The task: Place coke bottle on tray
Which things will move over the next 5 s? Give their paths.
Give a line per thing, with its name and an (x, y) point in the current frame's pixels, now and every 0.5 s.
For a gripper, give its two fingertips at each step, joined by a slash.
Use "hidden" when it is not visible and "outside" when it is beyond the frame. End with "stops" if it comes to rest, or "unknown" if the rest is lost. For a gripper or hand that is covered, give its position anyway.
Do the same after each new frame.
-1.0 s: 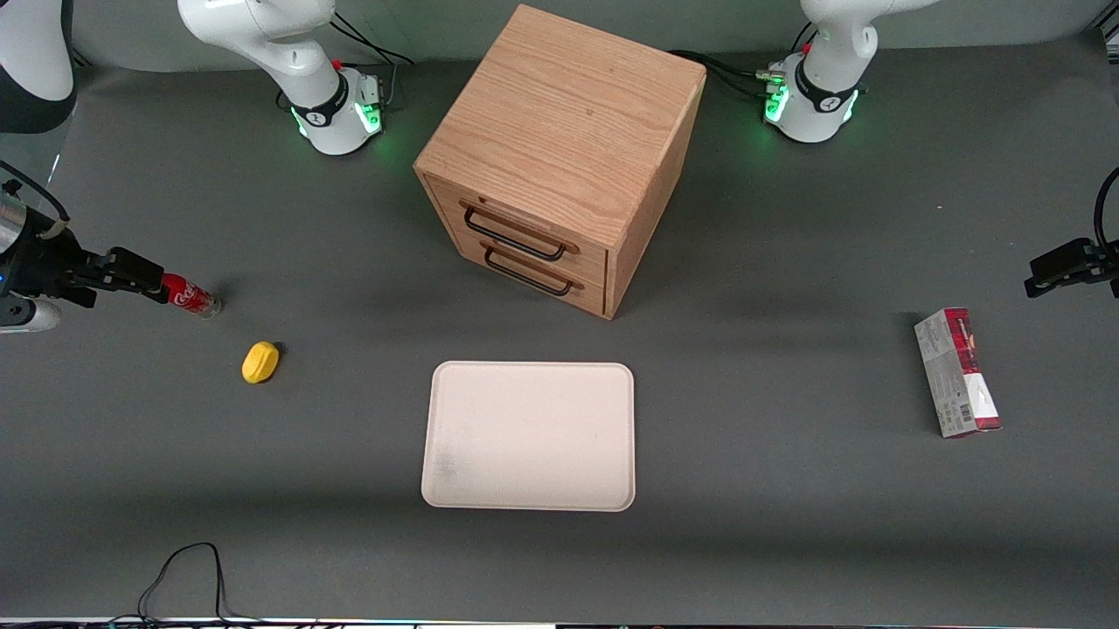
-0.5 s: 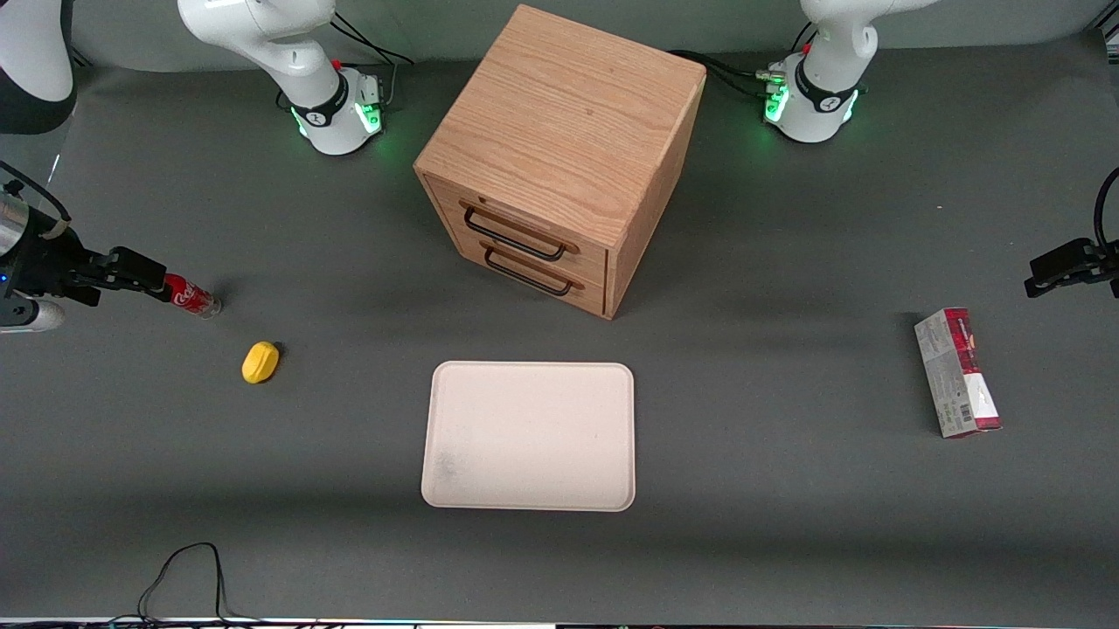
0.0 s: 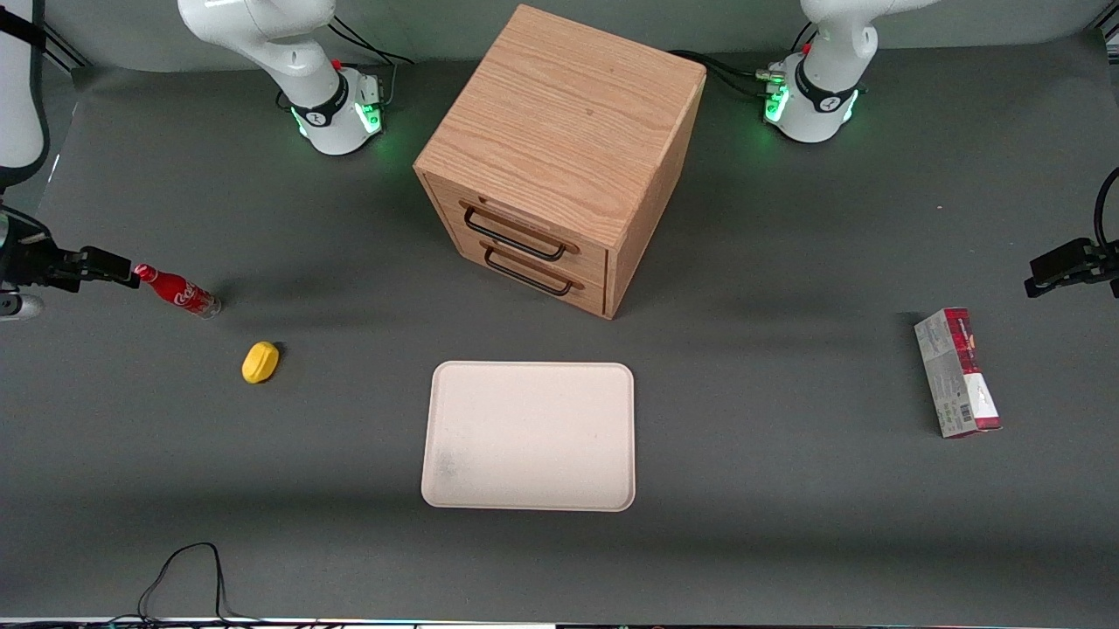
red coke bottle: (182, 292) (182, 292) (182, 292) (181, 293) (180, 297) (179, 301) (155, 315) (174, 322) (239, 347) (342, 392) (446, 437)
gripper: (82, 286)/(137, 283) (107, 281)/(155, 276) (129, 280)/(176, 275) (132, 281)/(174, 276) (149, 282)/(166, 280) (149, 287)/(166, 286) (110, 303)/(130, 303) (100, 302)/(124, 303) (231, 320)/(255, 321) (396, 395)/(418, 397) (434, 430)/(454, 431)

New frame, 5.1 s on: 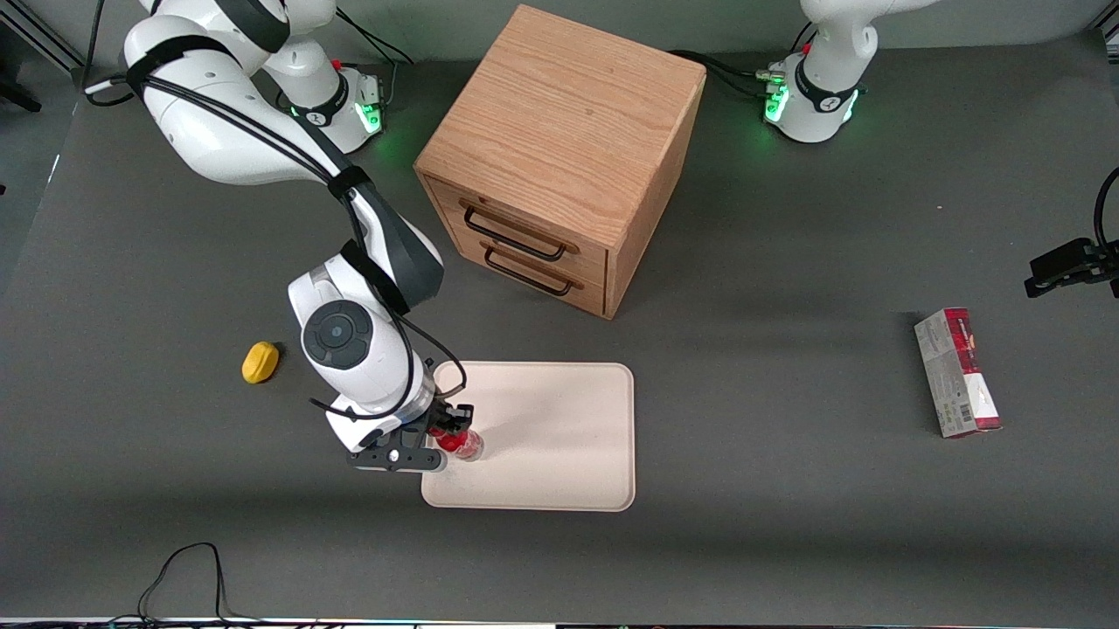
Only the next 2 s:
gripper: (435, 430)/(455, 431) (427, 435)/(448, 436) (405, 437)/(458, 439) (293, 411)/(356, 406) (154, 316)/(218, 314)

